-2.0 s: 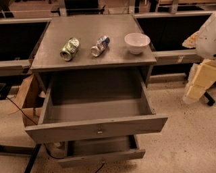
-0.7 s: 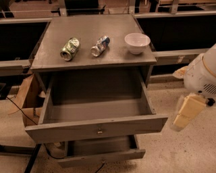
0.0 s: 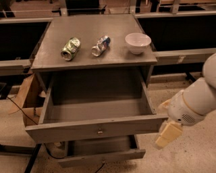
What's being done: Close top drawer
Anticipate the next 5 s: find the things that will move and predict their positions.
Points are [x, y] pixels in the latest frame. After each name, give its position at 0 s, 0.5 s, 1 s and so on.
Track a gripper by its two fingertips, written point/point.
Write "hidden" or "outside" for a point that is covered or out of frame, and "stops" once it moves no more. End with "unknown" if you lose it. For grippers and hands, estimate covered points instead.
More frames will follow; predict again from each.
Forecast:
gray wooden top drawer: [97, 105] [97, 105] [97, 105] [97, 104] [97, 103] [97, 99] [97, 95] [97, 91] [97, 89] [97, 87] [97, 86]
robot gripper with yellow fingers: [157, 147]/[159, 108] [153, 141]/[153, 125] [150, 136]/[150, 132] [145, 132]/[145, 129] [142, 129]/[142, 126] [138, 124]/[138, 122] [133, 118]/[134, 116] [131, 113]/[131, 111] [130, 111]/[130, 109] [128, 107]/[129, 105] [128, 105]/[128, 103]

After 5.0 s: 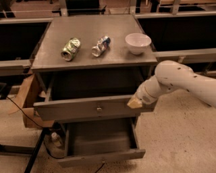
gray wooden top drawer: [97, 86] [96, 84] [96, 82] [96, 81] [96, 80] [96, 79] [96, 77] [96, 75] [95, 74] [95, 72] [95, 71]
robot gripper with yellow fingers: [128, 105]/[128, 103] [129, 106]/[129, 104] [128, 103]/[129, 101] [128, 101]/[128, 99] [128, 101]/[128, 98] [129, 99]/[129, 97] [128, 96]/[129, 94] [128, 93]/[128, 91] [127, 91]/[127, 89] [127, 89]/[127, 87] [126, 87]/[127, 85]

